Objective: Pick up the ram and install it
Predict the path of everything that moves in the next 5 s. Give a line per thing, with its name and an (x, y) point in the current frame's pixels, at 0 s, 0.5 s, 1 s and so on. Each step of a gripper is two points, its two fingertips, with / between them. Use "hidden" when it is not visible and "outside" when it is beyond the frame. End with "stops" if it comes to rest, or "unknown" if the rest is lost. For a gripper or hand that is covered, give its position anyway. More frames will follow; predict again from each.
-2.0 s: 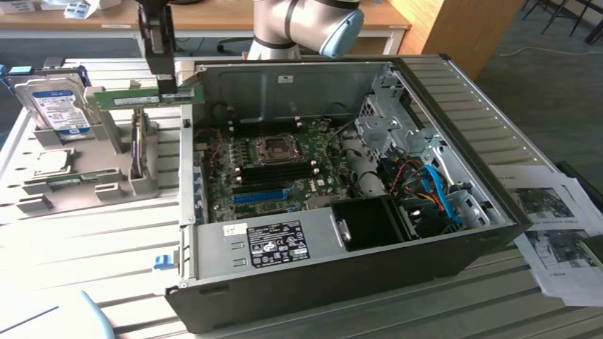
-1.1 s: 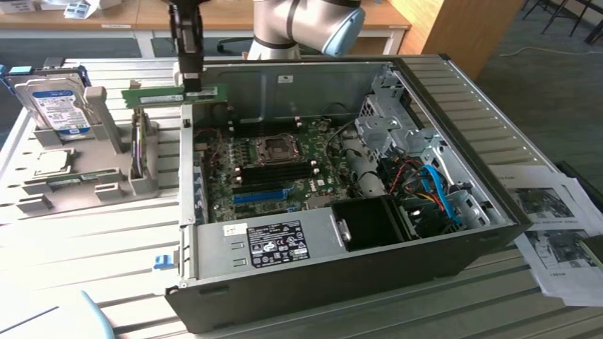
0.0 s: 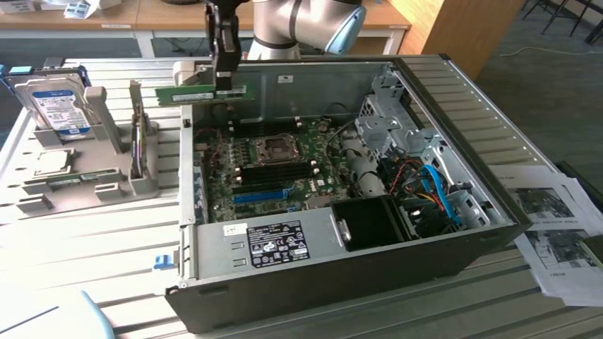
green RAM stick: (205, 94) (219, 93) (232, 92) (244, 92) (254, 91) (260, 91) (265, 91) (271, 91) (277, 91) (277, 94) (276, 98)
black robot gripper: (224, 90)/(224, 87) (238, 90)/(238, 86) (251, 89)/(251, 85) (263, 88)/(263, 84) (273, 87)/(273, 84) (278, 87)/(278, 83) (284, 87)/(284, 83) (290, 87)/(289, 83) (296, 87)/(295, 83) (295, 90)/(294, 86) (295, 93)/(294, 90)

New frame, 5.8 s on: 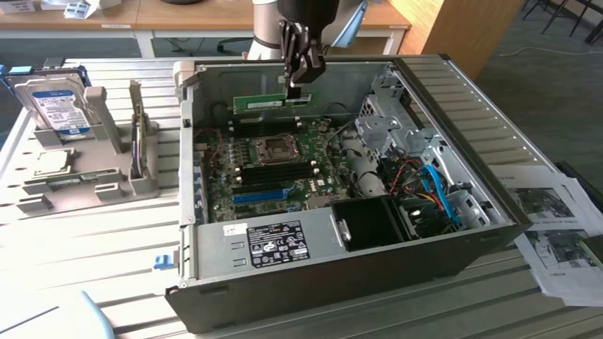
green RAM stick: (276, 103) (276, 107) (275, 111) (275, 115) (275, 118) (274, 121) (274, 123) (274, 125) (274, 125) (274, 123) (275, 120)
black robot gripper: (294, 99)/(293, 95) (293, 104)/(293, 100) (293, 108)/(292, 104) (292, 111)/(291, 107) (292, 114)/(291, 111) (291, 117)/(290, 113) (291, 120)/(290, 116) (291, 121)/(290, 118) (291, 121)/(290, 117) (291, 120)/(290, 116) (292, 116)/(291, 112)

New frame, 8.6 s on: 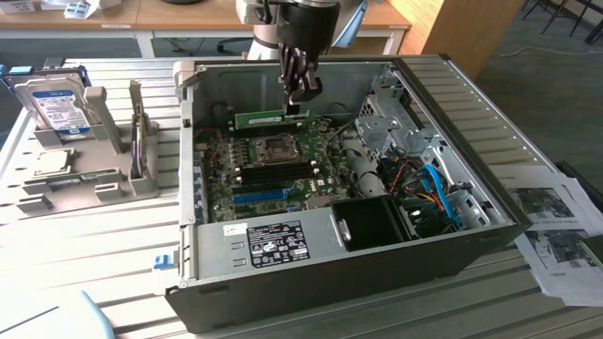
green RAM stick: (275, 119) (275, 121) (275, 123) (275, 125) (275, 127) (275, 127) (275, 128) stops
black robot gripper: (293, 115)/(292, 111) (292, 117)/(292, 113) (292, 119)/(291, 115) (291, 121)/(291, 117) (291, 123)/(290, 119) (291, 124)/(290, 120) (291, 125)/(290, 121) stops

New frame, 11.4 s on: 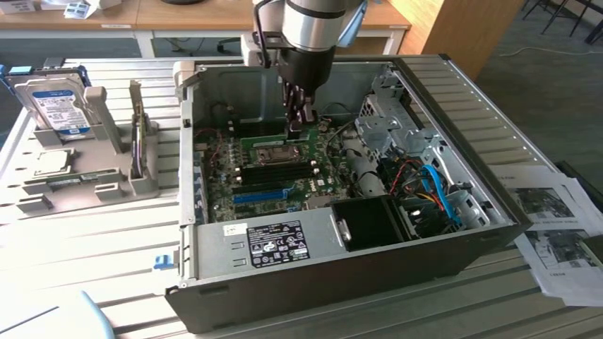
green RAM stick: (280, 143) (280, 145) (280, 147) (281, 149) (281, 151) (281, 153) stops
black robot gripper: (294, 139)/(293, 136) (294, 141)/(293, 138) (294, 143)/(293, 140) (294, 146)/(293, 142) (294, 147)/(293, 144) (293, 149)/(292, 145) stops

